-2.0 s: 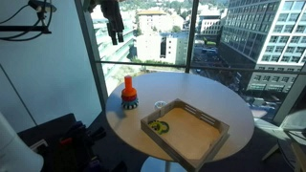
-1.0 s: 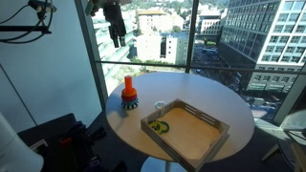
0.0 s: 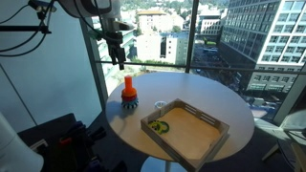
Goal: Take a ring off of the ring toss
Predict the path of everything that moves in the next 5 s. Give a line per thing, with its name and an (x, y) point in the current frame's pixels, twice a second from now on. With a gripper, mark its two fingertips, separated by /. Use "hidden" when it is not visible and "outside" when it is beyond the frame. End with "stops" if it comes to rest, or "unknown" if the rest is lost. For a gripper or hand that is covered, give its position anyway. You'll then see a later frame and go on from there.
gripper: (122, 70)/(115, 65) (122, 81)/(116, 76) (122, 84)/(116, 78) (122, 87)/(116, 81) (124, 92)/(118, 85) (125, 94)/(119, 87) (127, 96)/(121, 89) (127, 96)/(122, 89) (127, 97)/(122, 90) (128, 97)/(123, 91) (129, 98)/(124, 91)

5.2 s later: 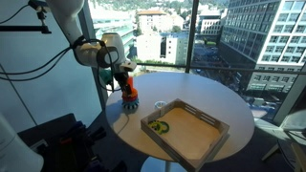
orange ring: (130, 93) (131, 93) (131, 91) (131, 88) (131, 84) (129, 80) (128, 78) (128, 78) stops
gripper: (129, 99)/(124, 92) (129, 98)/(125, 93) (129, 97)/(125, 92) (130, 93)/(126, 88) (129, 89)/(125, 85) (128, 86)/(124, 81) (126, 83)/(122, 79) stops

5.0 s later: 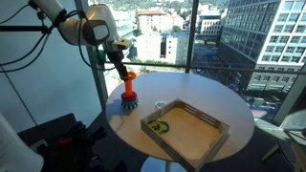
orange ring: (129, 76) (129, 74) (131, 72) (135, 73) (143, 76) (147, 85) (148, 98) (146, 108) (147, 113) (148, 115) (149, 116)
gripper: (126, 82)/(122, 77) (126, 80)/(123, 75) (127, 77)/(124, 73) (131, 79)/(129, 74) (138, 82)/(136, 77) (142, 90)/(140, 84) (142, 103)/(141, 96) (140, 113)/(140, 106) (141, 118)/(140, 110) (141, 119)/(141, 112) (141, 120)/(141, 113)

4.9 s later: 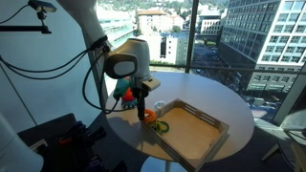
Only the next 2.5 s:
gripper: (141, 120)/(141, 113) (141, 121)/(141, 109) (137, 117)/(135, 106) (130, 111)/(128, 101) (124, 98)/(119, 90) (121, 82)/(116, 76)

